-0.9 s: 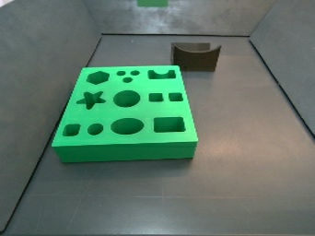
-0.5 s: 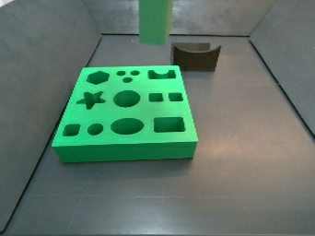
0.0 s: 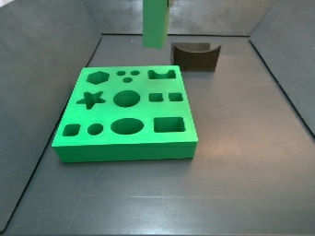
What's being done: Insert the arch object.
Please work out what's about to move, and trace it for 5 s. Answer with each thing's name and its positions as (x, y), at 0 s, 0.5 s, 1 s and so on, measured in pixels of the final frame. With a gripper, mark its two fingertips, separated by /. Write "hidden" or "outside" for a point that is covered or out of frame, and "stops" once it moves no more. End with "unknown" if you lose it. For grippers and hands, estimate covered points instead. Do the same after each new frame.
green arch peg: (156, 21) (157, 32) (158, 38) (159, 44) (162, 50) (164, 57) (165, 64) (166, 67) stops
robot gripper: (170, 6)/(154, 2) (169, 29)/(156, 23) (168, 35)/(158, 29) (165, 43)/(159, 34) (165, 52)/(163, 42) (166, 64)/(165, 50) (166, 77)/(166, 59) (167, 78)/(166, 57) (166, 74)/(165, 53) (159, 78)/(159, 56) (155, 81)/(155, 60)

